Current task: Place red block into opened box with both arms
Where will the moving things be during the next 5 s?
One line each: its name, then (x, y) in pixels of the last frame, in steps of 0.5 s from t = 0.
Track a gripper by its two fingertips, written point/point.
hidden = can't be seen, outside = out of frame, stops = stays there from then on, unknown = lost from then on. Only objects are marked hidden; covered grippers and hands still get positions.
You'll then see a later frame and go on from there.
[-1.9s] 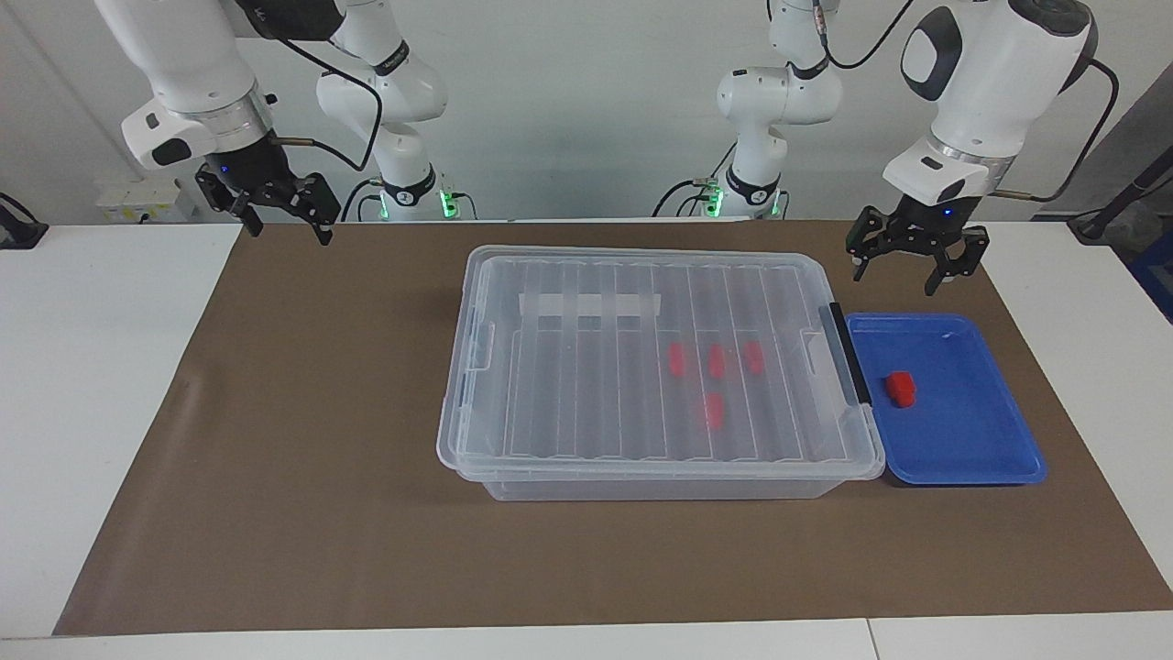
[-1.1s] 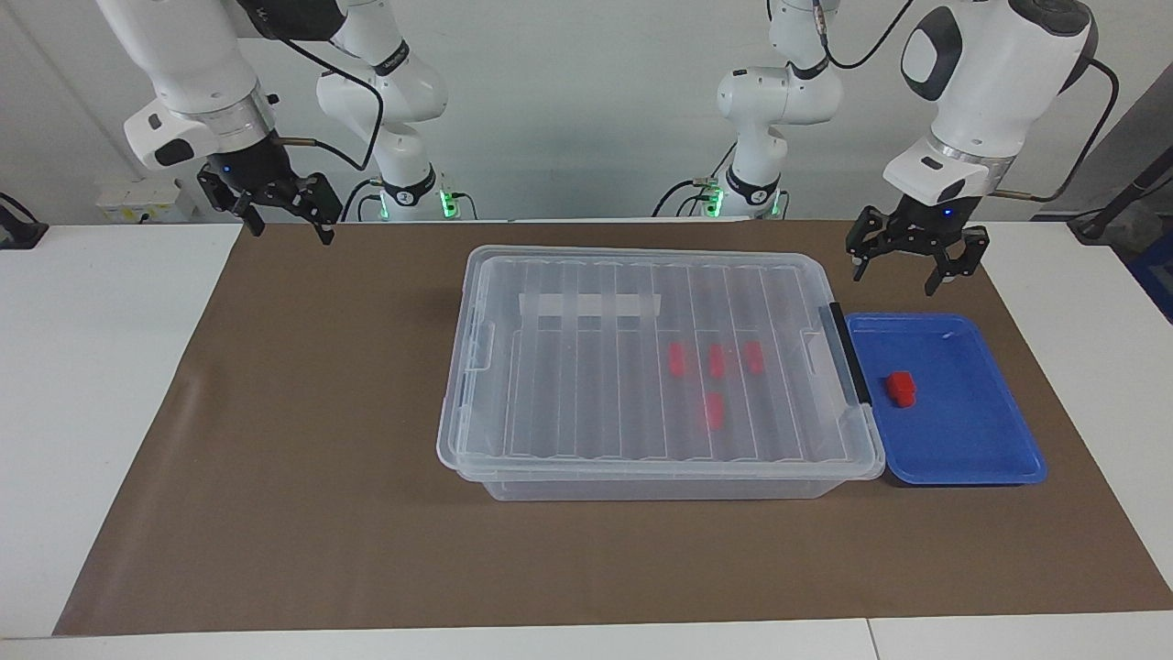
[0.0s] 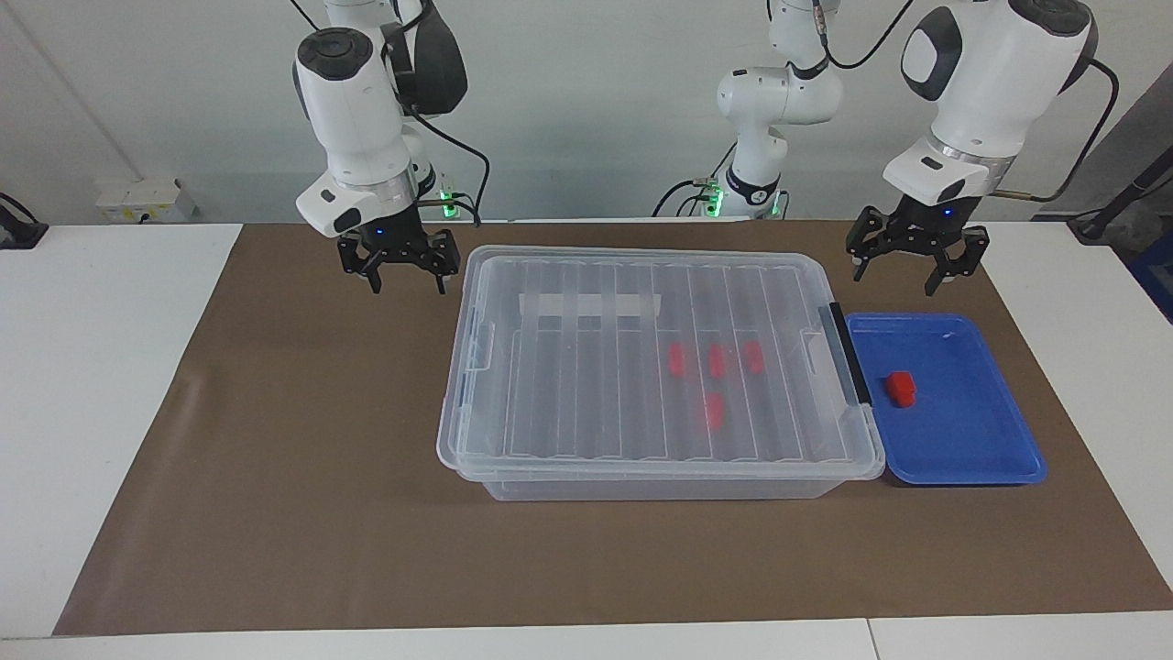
clear plastic lid: (653, 359) (653, 359) (653, 359) (652, 359) (626, 359) (585, 359) (533, 359) (505, 358) (494, 358) stops
robot's left gripper: (861, 277)/(928, 289) (861, 277)/(928, 289) (861, 277)/(928, 289) (861, 277)/(928, 289) (861, 277)/(928, 289) (861, 277)/(928, 289) (861, 277)/(928, 289) (860, 277)/(927, 290) (873, 274)/(941, 285) (929, 277)/(991, 277) (926, 347)/(979, 341)
robot's right gripper: (381, 289)/(442, 290) (418, 299)/(475, 298) (419, 303)/(474, 303) (417, 304)/(472, 304) (388, 312)/(444, 309) (348, 320)/(406, 314) (303, 324)/(361, 313) (280, 323)/(338, 310) (272, 323)/(330, 307) (268, 321)/(327, 305) (316, 283)/(377, 282)

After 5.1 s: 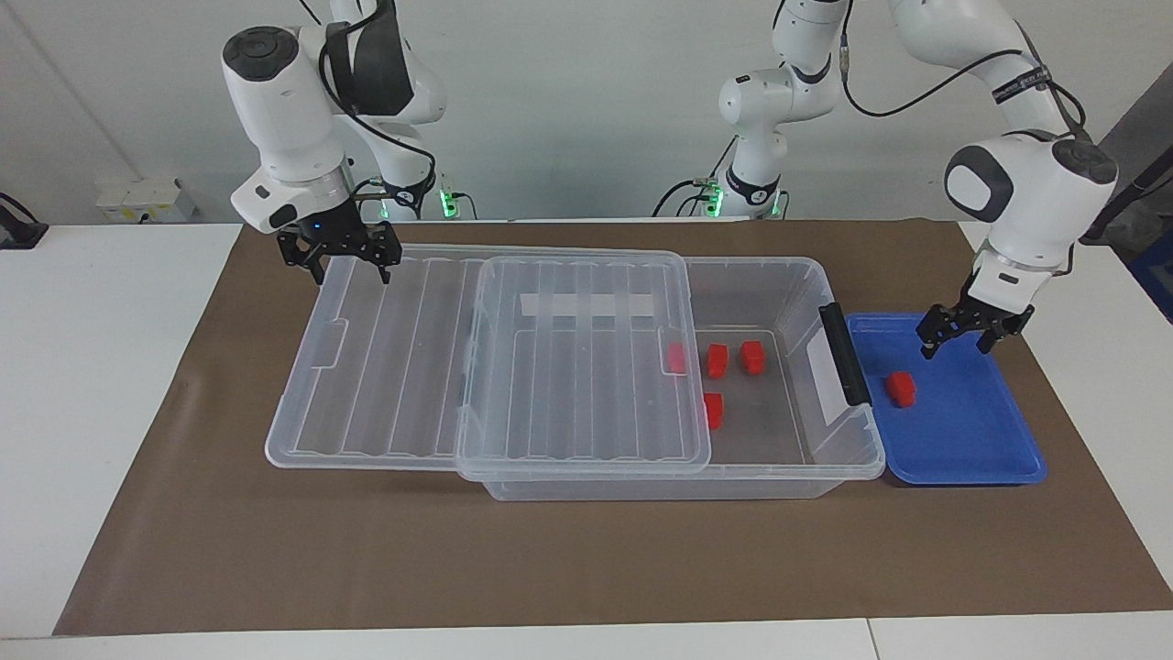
red block: (900, 389) (900, 389) (900, 389) (904, 389) (906, 387) (928, 354) (884, 339) (799, 361) (777, 386) (746, 416) (759, 420)
robot's left gripper: (930, 354)/(982, 348) (909, 397)/(959, 392) (894, 399)/(942, 395) (899, 400)/(924, 398) (901, 399)/(918, 397) (928, 358)/(947, 357) (867, 353)/(884, 348) (795, 376)/(812, 371) (768, 396)/(786, 392) (738, 430)/(755, 427) (751, 434)/(769, 431)
robot's right gripper: (323, 280)/(384, 279) (319, 239)/(387, 242) (298, 228)/(365, 234) (293, 226)/(360, 232) (287, 220)/(353, 226) stops

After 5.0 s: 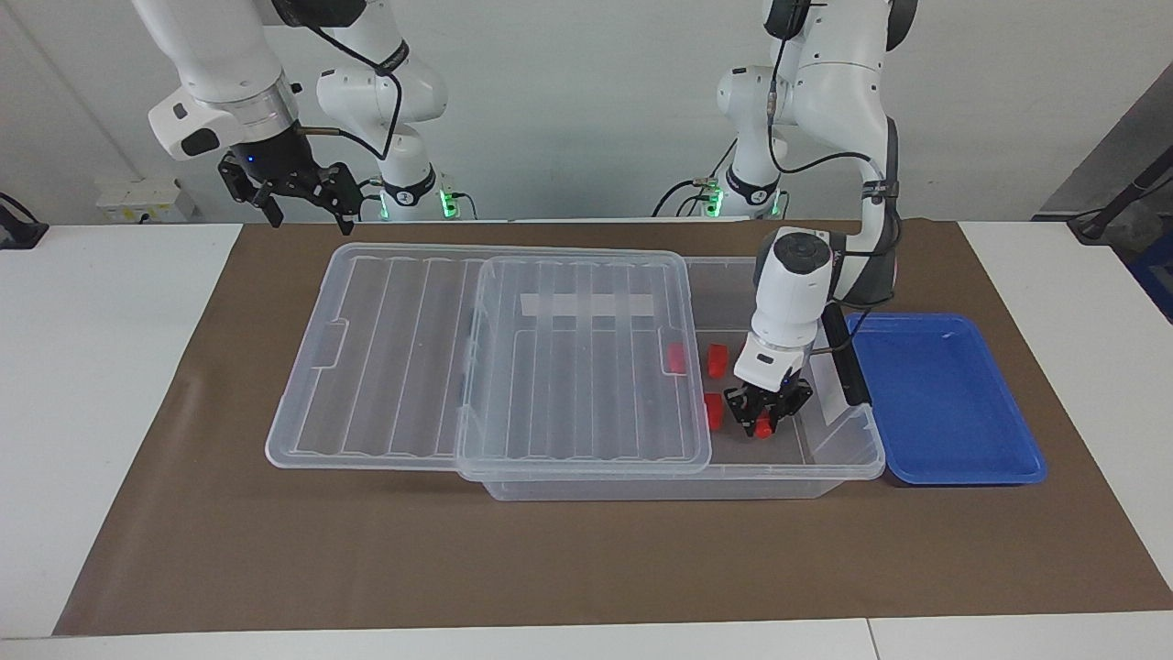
clear plastic lid: (493, 358) (493, 358) (493, 358) (493, 358) (493, 358) (493, 358) (493, 358) (493, 358) (498, 358) (537, 359) (601, 361)
robot's left gripper: (751, 434)/(769, 431) (749, 432)/(767, 430) (742, 433)/(772, 428) (745, 428)/(793, 419) (758, 375)/(809, 361) (820, 254)/(876, 240) (905, 190)/(972, 193) (880, 197)/(947, 204) (852, 218)/(919, 229) (841, 223)/(907, 226) (834, 231)/(899, 234)
robot's right gripper: (281, 222)/(346, 230) (281, 222)/(346, 230) (281, 222)/(346, 230) (281, 222)/(346, 230) (264, 219)/(326, 228) (254, 278)/(265, 280) (255, 347)/(255, 347) (269, 376)/(270, 376) (291, 376)/(291, 376) (333, 373)/(333, 373) (396, 365)/(396, 365)

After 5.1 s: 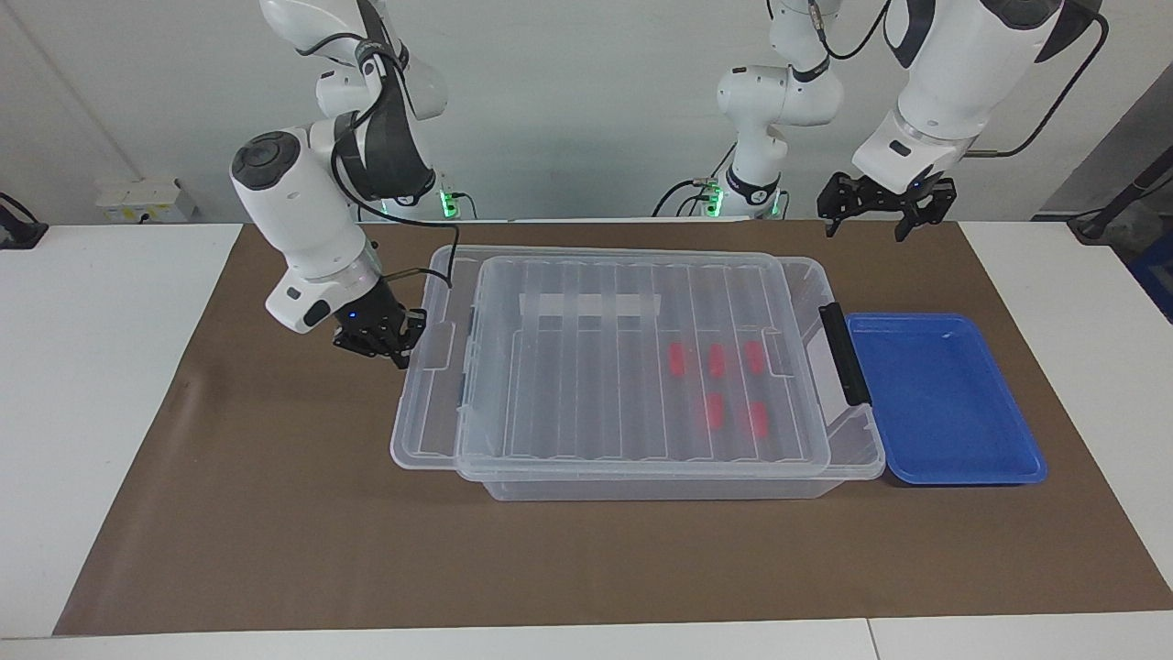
clear plastic lid: (609, 361) (639, 361) (648, 361) stops
robot's right gripper: (403, 364)/(404, 364) (435, 356)/(436, 356) (443, 353)/(444, 353) (445, 353)/(446, 353) (448, 352)/(449, 352) (424, 335)/(424, 335) (348, 323)/(352, 323) (285, 288)/(338, 290) (253, 237)/(320, 242) stops

